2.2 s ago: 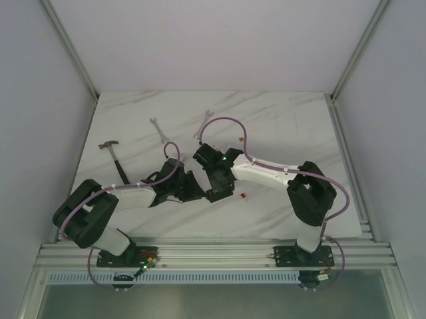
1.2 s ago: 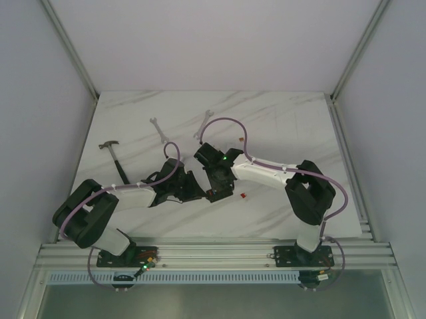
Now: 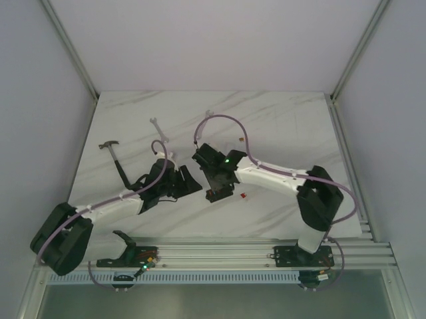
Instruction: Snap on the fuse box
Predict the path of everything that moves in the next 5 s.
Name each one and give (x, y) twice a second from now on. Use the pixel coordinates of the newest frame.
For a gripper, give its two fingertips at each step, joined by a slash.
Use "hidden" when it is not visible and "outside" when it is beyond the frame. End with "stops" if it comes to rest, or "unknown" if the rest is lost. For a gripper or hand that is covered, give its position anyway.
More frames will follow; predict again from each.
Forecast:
red blade fuse: (244, 195) hidden hidden hidden hidden (256, 196) hidden (255, 199) stops
robot's left gripper: (192, 190)/(201, 187) (180, 186)/(197, 180) stops
robot's right gripper: (215, 187)/(219, 185) (239, 197)/(254, 192) (238, 198)/(254, 194) (246, 194)/(263, 192) (252, 194)/(268, 190) (244, 195)/(258, 189) (245, 200)/(257, 196) (247, 204)/(258, 200) (248, 198)/(256, 194) (251, 199)/(259, 195) (251, 199)/(257, 196)

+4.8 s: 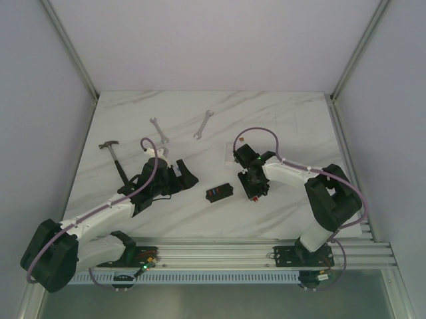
red blade fuse: (255, 199) (255, 199) (250, 192) hidden hidden hidden hidden (222, 166) (221, 175) (222, 180) (222, 180)
robot's left gripper: (180, 185)/(197, 179) (180, 185)/(197, 180) (190, 184)/(207, 181) (212, 174)/(226, 178) (223, 173)/(231, 176) (229, 173)/(231, 174) (230, 173)/(230, 173) (223, 168)/(223, 168) (220, 177)/(220, 177) (222, 182)/(222, 182) (223, 182)/(223, 182)
robot's right gripper: (251, 199)/(258, 196) (252, 198)/(256, 197) (246, 186)/(250, 185) (235, 171)/(239, 171) (230, 169)/(235, 169) (229, 170)/(233, 170) (229, 170)/(233, 170) (229, 165)/(237, 163) (223, 168)/(227, 161) (222, 180)/(224, 173) (222, 182)/(223, 179)

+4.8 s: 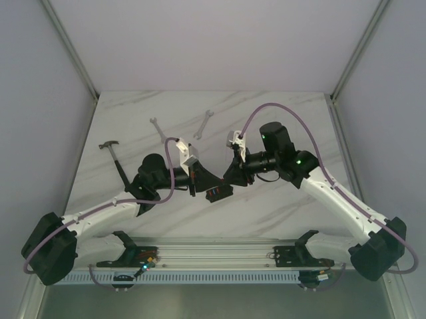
robot's left gripper: (223, 182)/(223, 182) (224, 183)/(224, 183) (215, 175)/(219, 180) (196, 182)/(207, 182) (200, 191)/(209, 189) (203, 191)/(210, 189) stops
robot's right gripper: (222, 182)/(223, 177) (223, 182)/(223, 181) (223, 177)/(224, 176) (218, 183)/(219, 182) (219, 181)/(221, 181) (220, 186)/(222, 185) stops

